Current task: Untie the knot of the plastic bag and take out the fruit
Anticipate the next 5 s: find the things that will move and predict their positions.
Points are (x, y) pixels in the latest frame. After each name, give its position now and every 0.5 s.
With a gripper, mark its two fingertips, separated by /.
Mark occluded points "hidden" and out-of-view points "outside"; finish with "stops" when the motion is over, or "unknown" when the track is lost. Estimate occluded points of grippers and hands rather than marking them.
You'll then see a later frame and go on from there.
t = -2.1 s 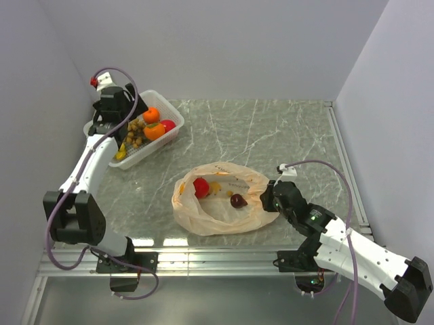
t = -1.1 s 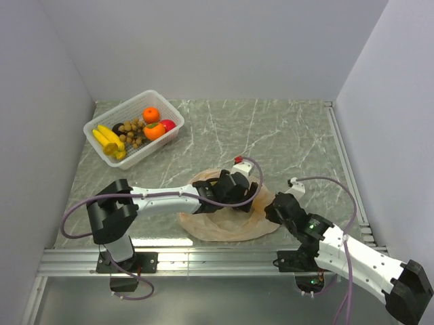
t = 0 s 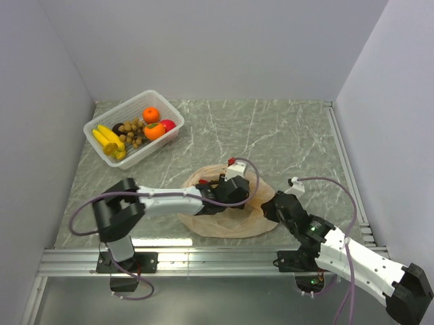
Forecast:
robot's left gripper: (231, 194)/(244, 198) (200, 140)/(213, 141) (121, 130)/(132, 122) (117, 126)/(134, 113) (221, 166)/(238, 170) (232, 190)/(244, 193) (231, 183)/(242, 185) (231, 187)/(240, 188) (227, 189)/(239, 190) (232, 192)/(235, 193) (235, 176)/(238, 176)

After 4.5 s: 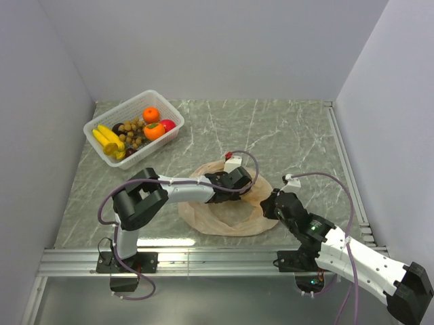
red apple: hidden (205, 188) (205, 188) (205, 188) hidden hidden (204, 192) (204, 194) (211, 197) (217, 192) (155, 132)
robot's left gripper: (232, 193)/(235, 193) (234, 173)/(238, 174) (148, 125)/(151, 124) (123, 136)/(140, 125) (202, 148)/(224, 150) (224, 180)/(243, 185) (196, 177)/(215, 180) (193, 187)/(212, 189) (201, 187)/(220, 191) (219, 182)/(236, 191) (146, 122)/(163, 113)

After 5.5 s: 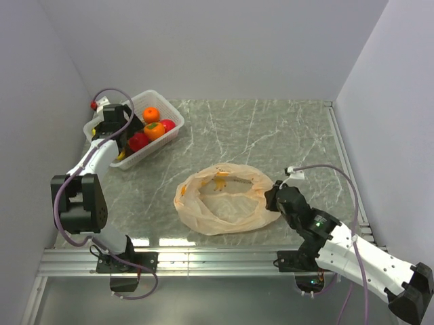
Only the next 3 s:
translucent orange plastic bag: (227, 199) (239, 178) (276, 150) (316, 150) (323, 151) stops
robot's left gripper: (120, 138)/(138, 125) (118, 132)/(137, 119) (127, 143)/(150, 137) (126, 143)/(150, 138) (77, 151)/(105, 140) (48, 183)/(75, 169) (49, 184)/(75, 170)
robot's right gripper: (266, 193)/(266, 193) (280, 168)/(280, 168) (320, 147)/(320, 147) (332, 153)/(348, 171) (348, 143)/(369, 160) (334, 166)/(360, 173) (331, 166)/(357, 173)

